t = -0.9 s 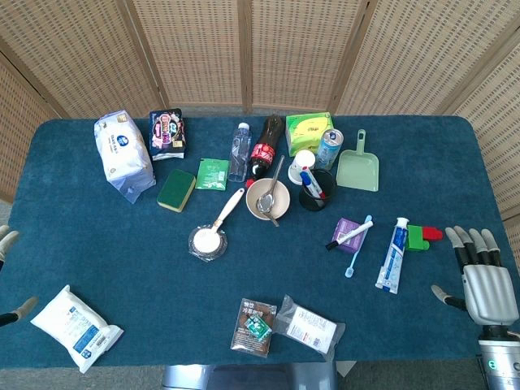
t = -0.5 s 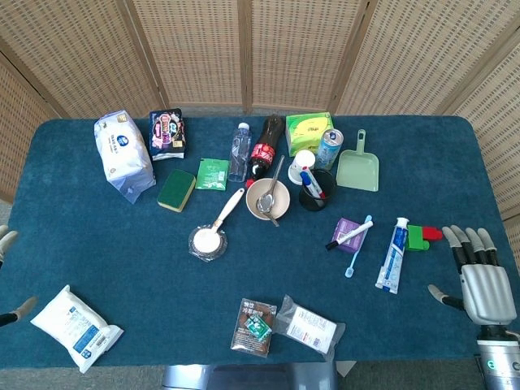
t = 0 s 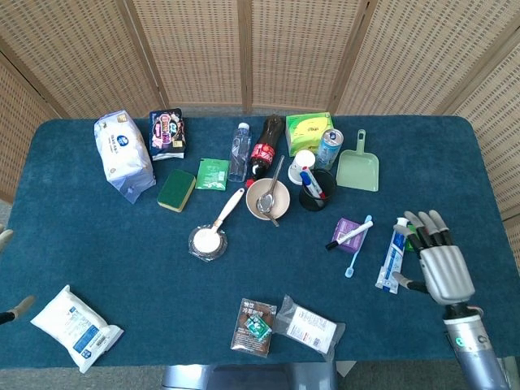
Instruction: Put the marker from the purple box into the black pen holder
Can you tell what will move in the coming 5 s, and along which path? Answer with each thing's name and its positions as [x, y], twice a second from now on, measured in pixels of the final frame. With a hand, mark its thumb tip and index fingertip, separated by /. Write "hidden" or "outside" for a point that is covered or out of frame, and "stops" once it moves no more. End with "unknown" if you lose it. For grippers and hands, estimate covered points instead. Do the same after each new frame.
white marker with black cap: [349, 235] [349, 235] [349, 235] [349, 235] [349, 235] [349, 235] [350, 235] [351, 230] [349, 206] [331, 180] [314, 171]
right robot hand: [394, 274]/[395, 227] [366, 255]/[361, 226] [348, 246]/[341, 226] [342, 243]/[335, 226] [342, 241]/[335, 227] [342, 240]/[337, 228] [342, 238]/[339, 230] [342, 232]/[341, 225] [340, 209]/[339, 200] [325, 182]/[323, 173] [309, 171]/[308, 164]

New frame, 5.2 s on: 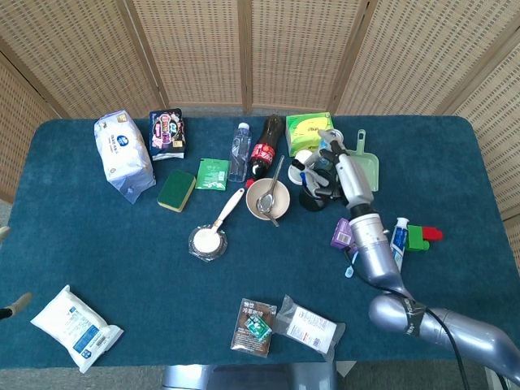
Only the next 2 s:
white marker with black cap: [310, 173] [303, 176] [304, 173] [309, 186] [311, 190]
right robot hand: [305, 172]/[305, 165] [299, 173]/[298, 165] [302, 171]/[302, 162] [313, 173]/[315, 156] [343, 180]/[340, 149]

